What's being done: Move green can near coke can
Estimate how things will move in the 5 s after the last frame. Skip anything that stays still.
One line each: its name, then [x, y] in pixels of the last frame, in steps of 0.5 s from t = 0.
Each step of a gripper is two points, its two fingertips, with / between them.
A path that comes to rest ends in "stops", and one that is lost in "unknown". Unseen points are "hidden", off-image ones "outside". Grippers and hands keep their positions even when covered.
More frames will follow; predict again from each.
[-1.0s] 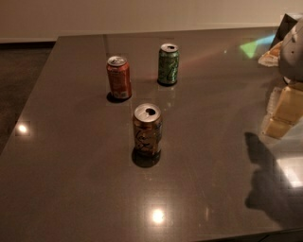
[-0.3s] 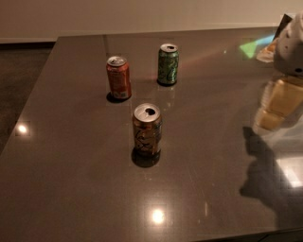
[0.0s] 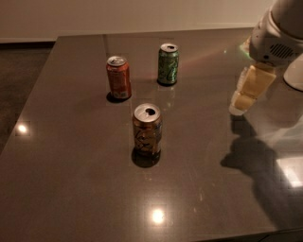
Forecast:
green soda can: [168, 65] [168, 65] [168, 65] [168, 65] [168, 65] [168, 65] [168, 65] [168, 64] [169, 62] [161, 62] [150, 63]
robot gripper with yellow fingers: [235, 112]/[241, 47] [215, 98]/[230, 43] [199, 88]/[220, 40] [185, 77]/[210, 38] [176, 70]/[203, 37] [169, 67]/[197, 37] [163, 66]/[191, 39] [162, 64]/[180, 46] [163, 61]/[170, 51] [156, 61]/[162, 51] [145, 63]/[151, 52]

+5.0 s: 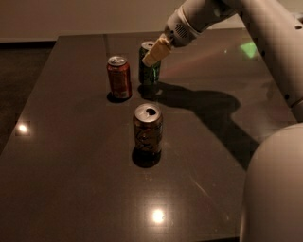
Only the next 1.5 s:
green soda can: [150, 63] [139, 71] [138, 76] [137, 78]
robot gripper with yellow fingers: [145, 63]/[151, 52] [135, 71]/[142, 60] [134, 77]/[140, 65] [133, 79]/[140, 67]

